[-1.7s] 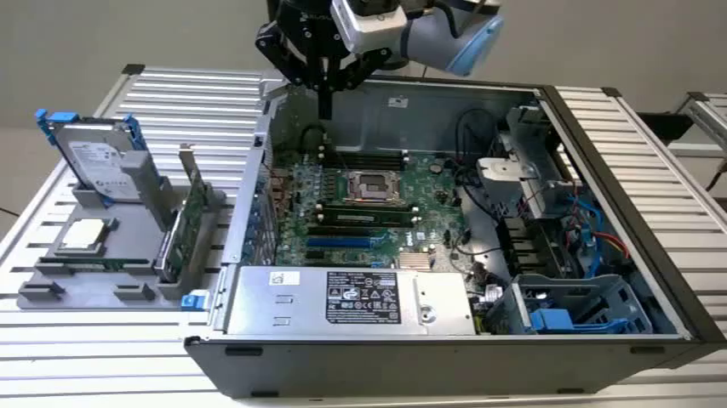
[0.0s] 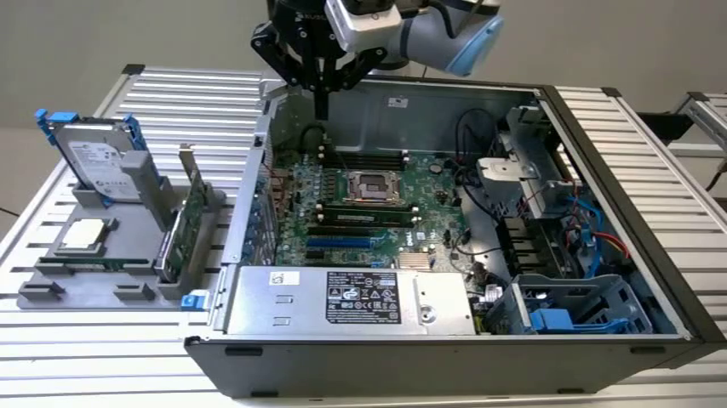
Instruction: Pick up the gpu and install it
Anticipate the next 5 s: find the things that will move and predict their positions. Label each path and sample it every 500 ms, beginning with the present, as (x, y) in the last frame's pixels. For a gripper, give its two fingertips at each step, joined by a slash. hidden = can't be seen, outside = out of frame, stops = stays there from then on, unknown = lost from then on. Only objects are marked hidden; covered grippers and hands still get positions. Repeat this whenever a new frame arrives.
gripper: (320, 115)/(320, 115) (313, 115)/(313, 115) (307, 114)/(307, 114) (301, 114)/(301, 114) (294, 114)/(294, 114) (288, 114)/(288, 114) (282, 114)/(282, 114) (277, 113)/(277, 113) (270, 113)/(270, 113) (264, 113)/(264, 113) (257, 113)/(257, 113)

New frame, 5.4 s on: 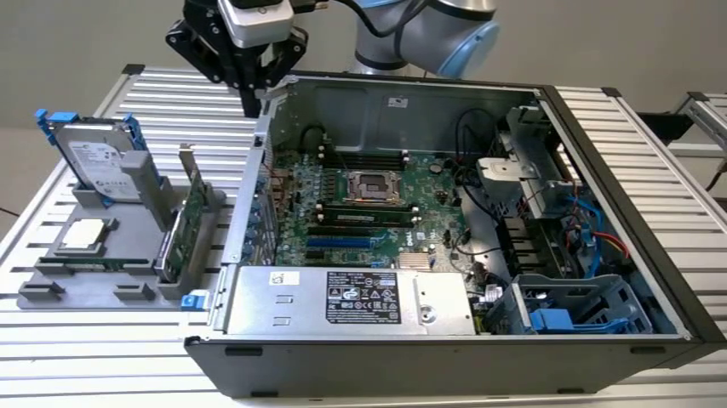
gripper: (252, 113)/(252, 113) (245, 113)/(245, 113) (239, 112)/(239, 112) (232, 112)/(232, 112) (226, 112)/(226, 112) (218, 112)/(218, 112) (209, 111)/(209, 111) (198, 111)/(198, 111) (186, 111)/(186, 111) (177, 110)/(177, 110) (170, 110)/(170, 110)

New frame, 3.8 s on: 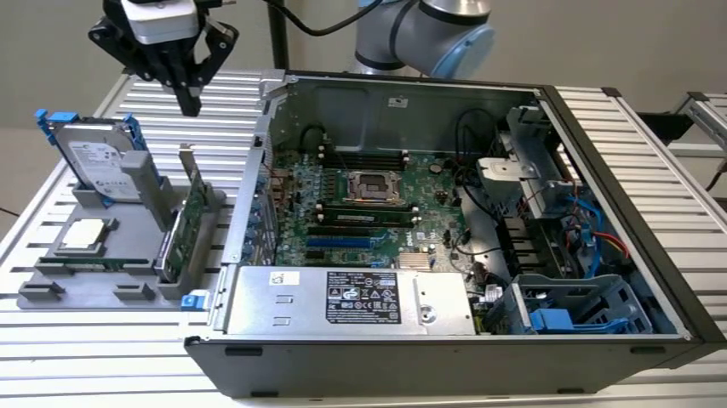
gripper: (190, 111)/(190, 111) (181, 110)/(181, 110) (173, 110)/(173, 110) (165, 110)/(165, 110) (161, 110)/(161, 110) (161, 110)/(161, 110) (161, 111)/(161, 111) (159, 113)/(159, 113) (158, 116)/(158, 116) (156, 121)/(156, 121) (148, 124)/(148, 124)

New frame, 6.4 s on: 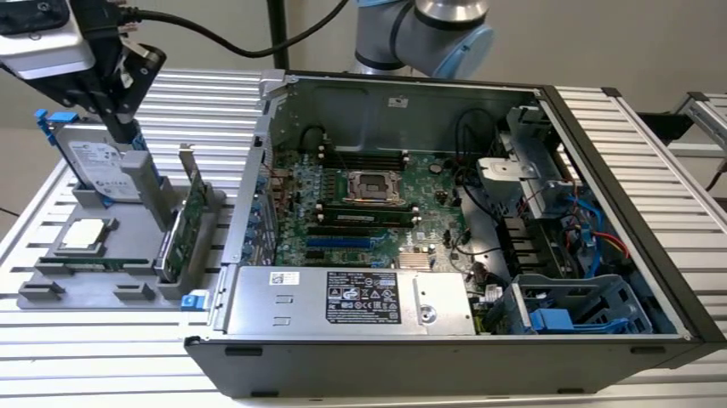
gripper: (126, 137)/(126, 137) (119, 142)/(119, 142) (111, 146)/(111, 146) (105, 150)/(105, 150) (106, 151)/(106, 151) (111, 152)/(111, 152) (114, 152)/(114, 152) (114, 150)/(114, 150) (114, 150)/(114, 150) (155, 143)/(61, 137) (155, 142)/(61, 136)

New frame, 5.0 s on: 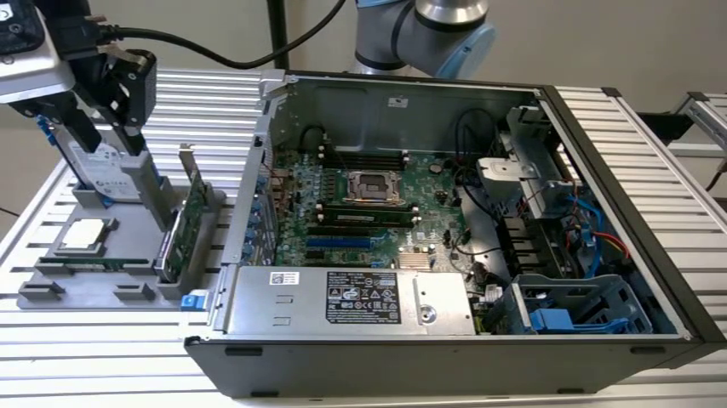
gripper: (155, 142)/(61, 136) (156, 142)/(62, 135) (157, 144)/(64, 138) (158, 146)/(66, 140) (158, 147)/(66, 141) (160, 150)/(69, 144) (161, 153)/(70, 147) (161, 153)/(71, 147) (162, 155)/(72, 149) (163, 158)/(74, 152) (164, 160)/(75, 154)

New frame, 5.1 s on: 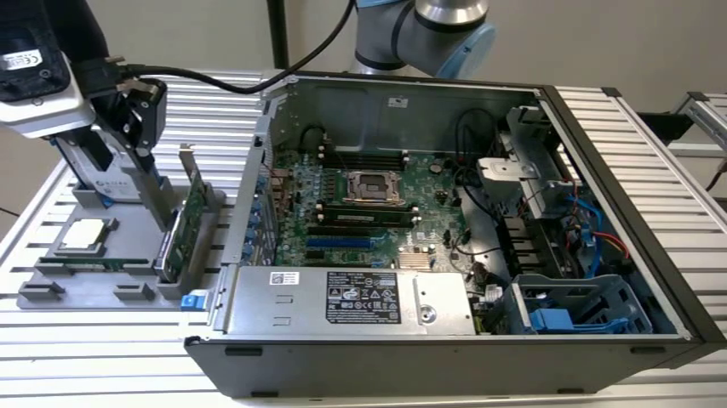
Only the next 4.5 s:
gripper: (164, 161)/(76, 155) (165, 163)/(77, 157) (166, 165)/(79, 160) (167, 167)/(80, 162) (168, 169)/(81, 163) (168, 171)/(83, 165) (170, 174)/(85, 168) (172, 177)/(88, 172) (175, 180)/(91, 175) (178, 183)/(95, 178)

